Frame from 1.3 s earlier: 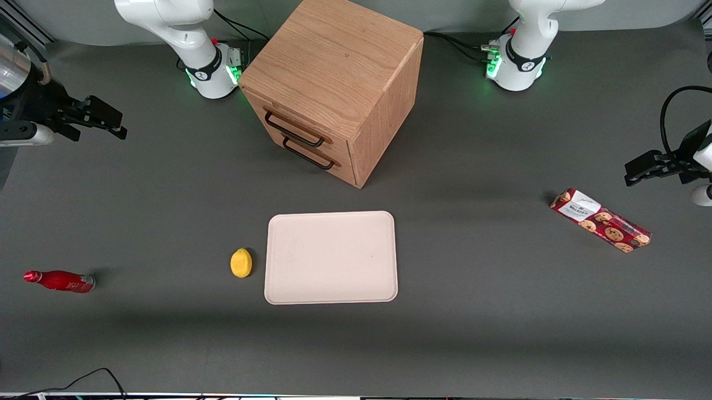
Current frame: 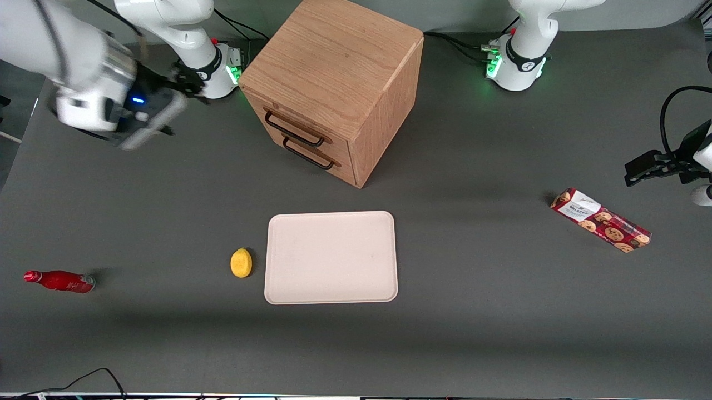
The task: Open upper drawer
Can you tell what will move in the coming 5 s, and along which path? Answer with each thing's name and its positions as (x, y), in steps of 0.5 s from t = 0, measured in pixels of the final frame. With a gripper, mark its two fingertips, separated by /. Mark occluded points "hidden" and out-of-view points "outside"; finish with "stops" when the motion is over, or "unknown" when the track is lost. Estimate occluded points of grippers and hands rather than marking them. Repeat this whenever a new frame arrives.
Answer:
wooden upper drawer with black handle: (327, 92) (327, 92) (327, 92) (327, 92) (327, 92) (327, 92) (327, 92) (326, 94) (323, 98) (317, 106) (311, 114)
gripper: (173, 130)/(207, 102) (223, 160)/(242, 126) (242, 170)/(259, 137) (261, 166)/(278, 135) (275, 162)/(292, 133) (278, 153)/(295, 125) (277, 156)/(295, 129) (276, 158)/(294, 131) (271, 165)/(289, 138) (268, 172)/(287, 146) (259, 182)/(279, 156)

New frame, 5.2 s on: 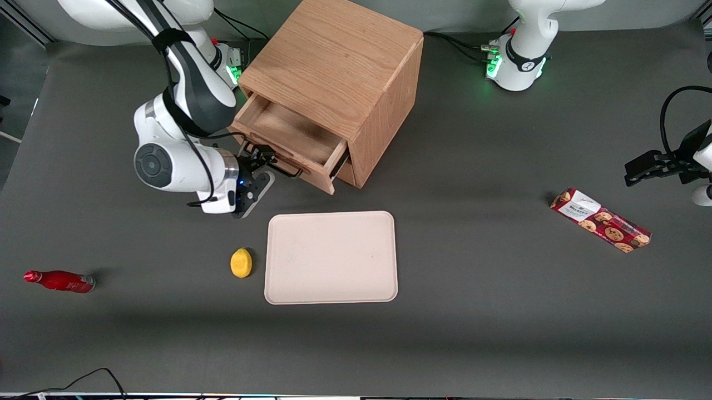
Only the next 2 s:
wooden upper drawer with black handle: (309, 117) (301, 127) (287, 146) (278, 158) (269, 169)
gripper: (254, 187)/(274, 161) (243, 200)/(263, 174) (222, 218)/(243, 192) (200, 242)/(222, 214) (178, 235)/(202, 207)

